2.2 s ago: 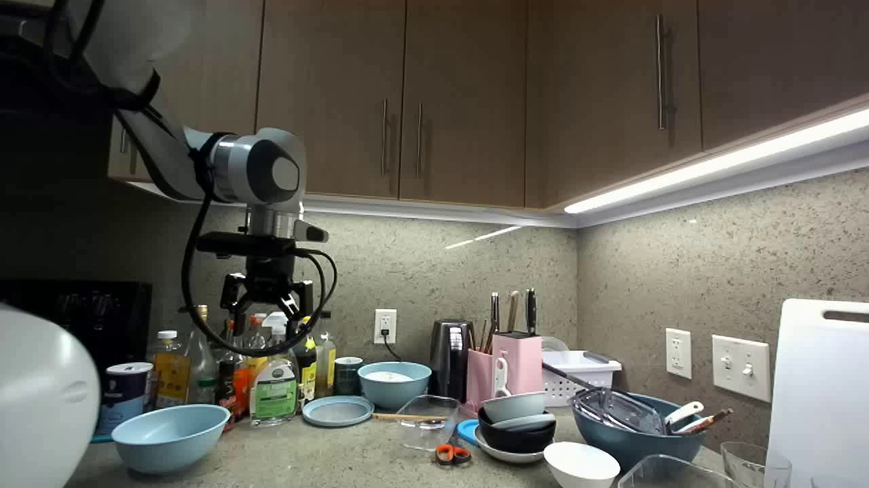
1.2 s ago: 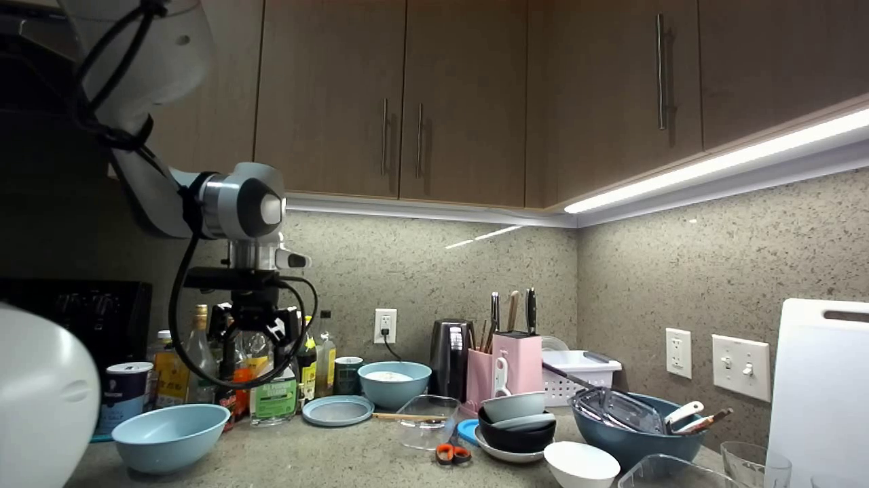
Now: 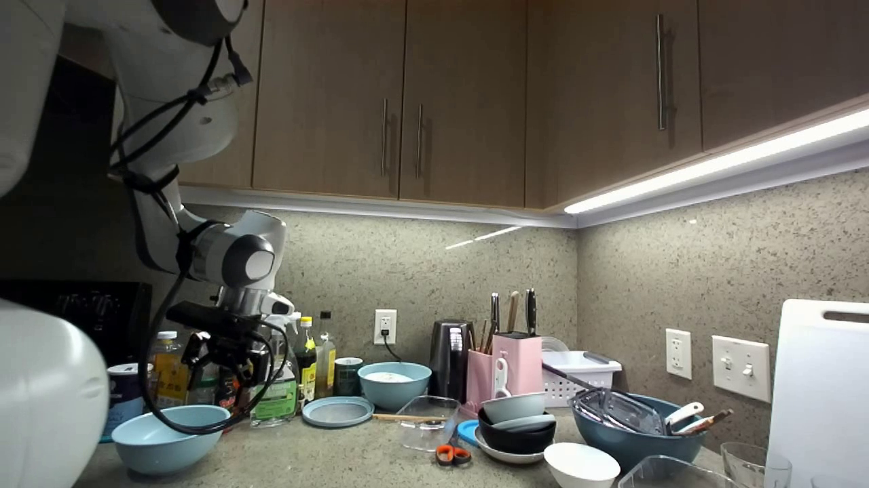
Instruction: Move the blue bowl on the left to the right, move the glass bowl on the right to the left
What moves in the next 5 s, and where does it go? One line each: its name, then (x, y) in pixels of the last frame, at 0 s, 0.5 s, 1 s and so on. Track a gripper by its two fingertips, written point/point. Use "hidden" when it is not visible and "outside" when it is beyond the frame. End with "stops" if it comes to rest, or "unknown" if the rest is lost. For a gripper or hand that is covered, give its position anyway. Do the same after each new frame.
light blue bowl: (171, 438) (171, 438) (167, 438) (173, 437) (199, 433) (221, 430) (225, 434) stops
gripper: (237, 404)/(195, 390) (227, 439)/(183, 428) (218, 443)/(188, 437) (221, 434)/(213, 433) (250, 421)/(247, 421) (270, 422)/(267, 422) (277, 428)/(260, 429) (293, 416)/(255, 423) (316, 388)/(271, 402) (333, 395)/(284, 407) (371, 394)/(325, 406)

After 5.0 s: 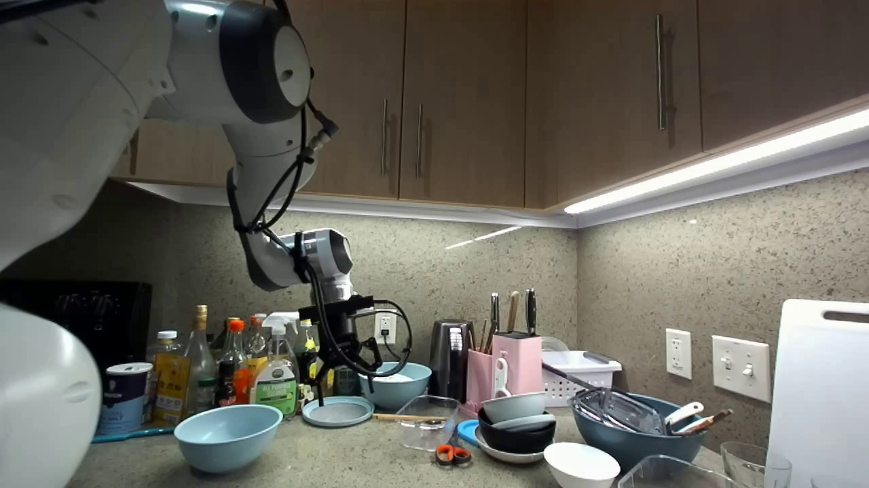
pair of wooden chopsticks: (409, 418) (409, 418) (409, 418) (409, 418) (409, 418) (409, 418) (409, 418) (409, 418) (404, 414) (396, 405) (388, 396)
gripper: (371, 394)/(325, 406) (374, 400)/(331, 410) (398, 402)/(360, 411) (401, 402)/(363, 411) (415, 404)/(378, 414) (403, 409)/(367, 414) (406, 407)/(373, 409) (417, 411)/(385, 411) (420, 420)/(403, 420) (404, 418)/(400, 418) (394, 418)/(390, 418)

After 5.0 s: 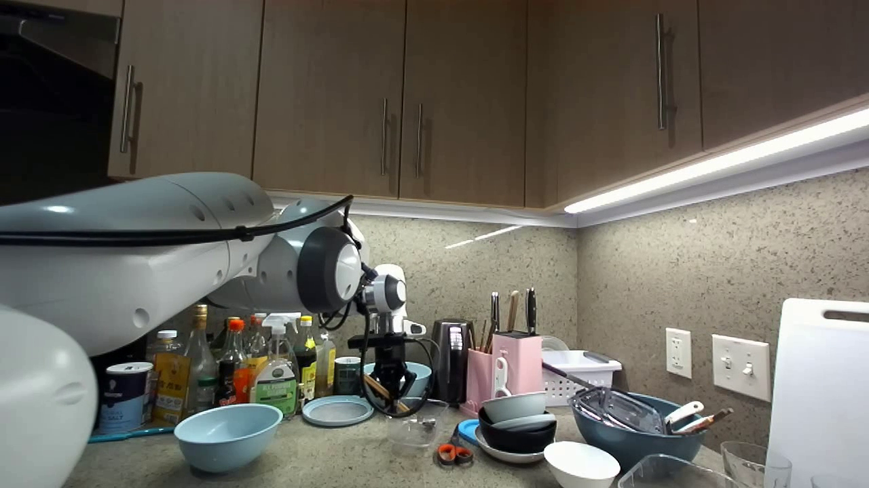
clear glass bowl: (417, 423) (412, 423) (410, 424) (405, 427) (402, 431) (397, 434) (388, 440) (376, 442) (361, 439) (355, 439) (350, 439)
pair of wooden chopsticks: (388, 396) (385, 394) (382, 396) (377, 402) (375, 403) (371, 405) (357, 411) (341, 414) (324, 415) (313, 421) (302, 428)
metal spoon: (418, 424) (415, 424) (413, 425) (407, 428) (404, 432) (399, 435) (390, 443) (377, 444) (364, 441) (359, 440) (355, 439)
gripper: (394, 418)/(390, 418) (392, 416)/(389, 416) (385, 421)/(382, 421) (380, 423)/(377, 423) (378, 425)/(375, 424) (374, 429)/(370, 428) (361, 437)/(357, 436) (357, 439)/(353, 438) (338, 442)/(334, 442) (328, 442)/(324, 443) (327, 460)/(309, 462)

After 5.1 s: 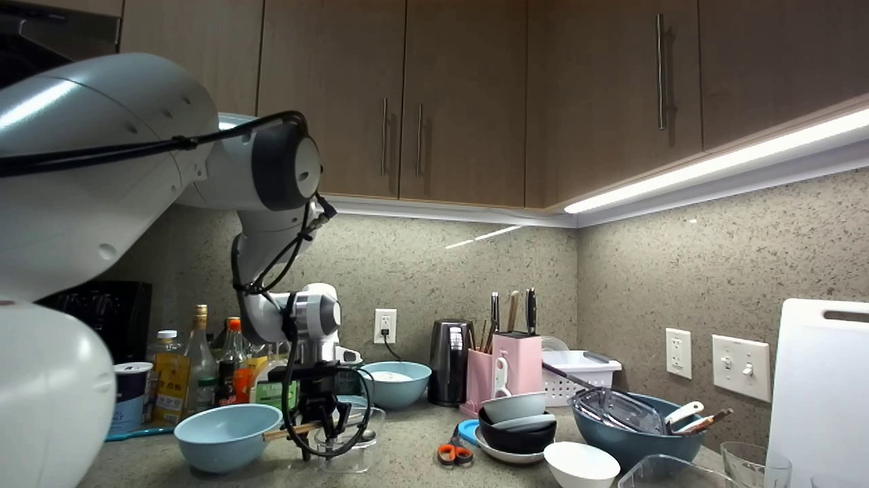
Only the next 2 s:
pair of wooden chopsticks: (300, 428) (299, 465) stops
gripper: (328, 460)/(308, 462) (337, 453)/(298, 457) (336, 434)/(297, 437) (329, 432)/(289, 434) (322, 446)/(281, 446)

